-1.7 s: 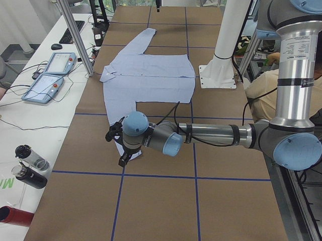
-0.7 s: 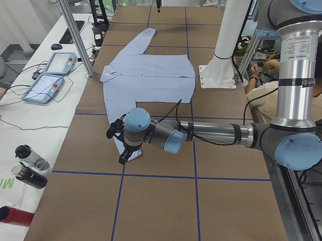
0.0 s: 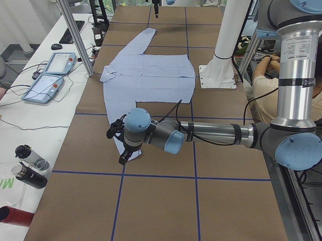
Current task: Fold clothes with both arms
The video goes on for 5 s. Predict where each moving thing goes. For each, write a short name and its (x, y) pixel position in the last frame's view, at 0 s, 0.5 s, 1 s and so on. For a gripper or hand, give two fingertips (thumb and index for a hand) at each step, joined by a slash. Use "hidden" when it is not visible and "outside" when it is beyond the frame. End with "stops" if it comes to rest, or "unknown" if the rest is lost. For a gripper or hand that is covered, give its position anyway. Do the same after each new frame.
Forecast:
hand on the left: (269, 59)/(272, 56) (270, 59)/(274, 56) (272, 59)/(276, 56) (273, 59)/(278, 56) (276, 63)/(280, 60) (279, 67)/(281, 64) (280, 68)/(282, 66) stops
robot's right gripper: (157, 19)/(156, 16) (154, 25)/(155, 22) (153, 29)/(155, 26) (153, 30)/(155, 27) (153, 31)/(156, 28) (154, 31)/(156, 29) (155, 30)/(155, 30) (153, 29)/(153, 29) (144, 36)/(144, 36) (134, 47)/(134, 47) (128, 58)/(128, 58)

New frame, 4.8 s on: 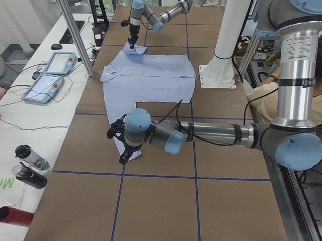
robot's left gripper: (125, 160)/(136, 145) (125, 160)/(136, 145) (125, 160)/(136, 145) (125, 160)/(136, 145) (125, 159)/(135, 144) (123, 153)/(134, 139) (124, 152)/(132, 137) (123, 157)/(126, 142) (126, 158)/(127, 143) (132, 158)/(132, 143) (136, 157)/(135, 142)
robot's right gripper: (130, 54)/(130, 54) (129, 64)/(129, 64) (129, 69)/(129, 69) (129, 71)/(129, 71) (129, 73)/(130, 73) (126, 73)/(132, 71) (135, 63)/(142, 61) (141, 53)/(147, 51) (143, 47)/(149, 46) stops

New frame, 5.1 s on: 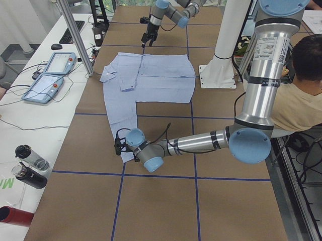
light blue long-sleeved shirt: (142, 86) (142, 86) (143, 86) (143, 85) (144, 84) (145, 81) (147, 79) stops
robot's left gripper: (137, 157)/(135, 142) (137, 158)/(135, 145) (137, 157)/(136, 150) (138, 150)/(138, 150) (133, 121)/(133, 121) (127, 77)/(127, 77) (135, 59)/(135, 58) (141, 53)/(141, 53) (145, 53)/(145, 52) (146, 51)/(145, 47) (148, 49)/(145, 39)
robot's right gripper: (143, 48)/(150, 47) (143, 48)/(150, 47) (143, 48)/(150, 47) (143, 47)/(149, 46) (139, 40)/(146, 39) (138, 33)/(145, 32) (141, 31)/(148, 29) (142, 30)/(149, 28) (142, 30)/(149, 28) (143, 30)/(149, 28) (146, 30)/(152, 28)

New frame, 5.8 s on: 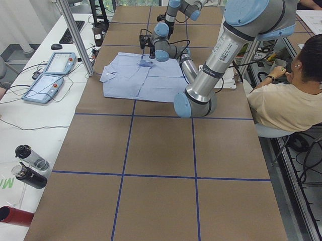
robot's left gripper: (150, 58)/(149, 48) (148, 63)/(147, 53) (148, 65)/(147, 54) (148, 65)/(147, 55) (148, 66)/(147, 55) (148, 66)/(147, 55) (148, 66)/(147, 56) (157, 77)/(155, 67) (177, 92)/(174, 83) (186, 101)/(182, 93) (189, 103)/(186, 97)
robot's right gripper: (164, 44)/(170, 41) (180, 53)/(186, 50) (185, 55)/(190, 52) (185, 56)/(190, 53) (185, 57)/(189, 54) (185, 56)/(188, 55) (186, 55)/(187, 55) stops

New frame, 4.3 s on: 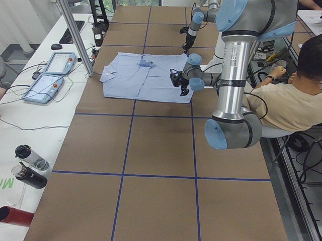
light blue long-sleeved shirt: (148, 77) (148, 77) (148, 77) (148, 77) (148, 77) (149, 77) (150, 76) (147, 75) (142, 76) (137, 76) (134, 76)
hand on the right: (290, 79)/(288, 81) outside outside outside (291, 77)/(289, 79) (291, 77)/(288, 79) (290, 77)/(287, 79) (285, 75)/(282, 76) (278, 72)/(274, 70) (272, 69)/(268, 66) (271, 69)/(267, 66)
robot's left gripper: (183, 98)/(179, 90) (188, 102)/(184, 95) (189, 103)/(186, 98) (189, 104)/(187, 100) (188, 101)/(188, 101) (190, 98)/(190, 98) (194, 90)/(194, 90) (182, 83)/(182, 83) (160, 81)/(160, 81) (144, 80)/(144, 80) (129, 82)/(129, 82)
robot's right gripper: (185, 53)/(185, 53) (185, 53)/(185, 53) (185, 53)/(185, 53) (185, 53)/(185, 53) (185, 53)/(185, 53) (186, 51)/(186, 51) (186, 45)/(186, 44) (180, 41)/(180, 41) (168, 38)/(168, 38) (157, 35)/(157, 35) (145, 35)/(146, 35)

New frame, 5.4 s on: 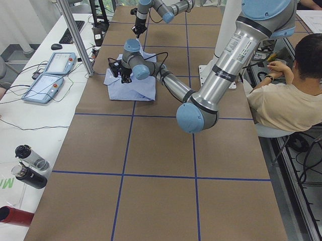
robot's left gripper: (123, 83)/(123, 82) (116, 89)/(116, 88) (112, 92)/(112, 92) (108, 95)/(108, 95) (109, 95)/(107, 91) (113, 94)/(111, 89) stops
robot's right gripper: (138, 38)/(138, 38) (133, 42)/(133, 42) (130, 46)/(131, 46) (128, 49)/(128, 48) (124, 48)/(129, 47) (143, 49)/(148, 47) (153, 52)/(159, 50) (153, 56)/(159, 54) (154, 58)/(158, 57) (156, 57)/(156, 57) (156, 55)/(156, 55)

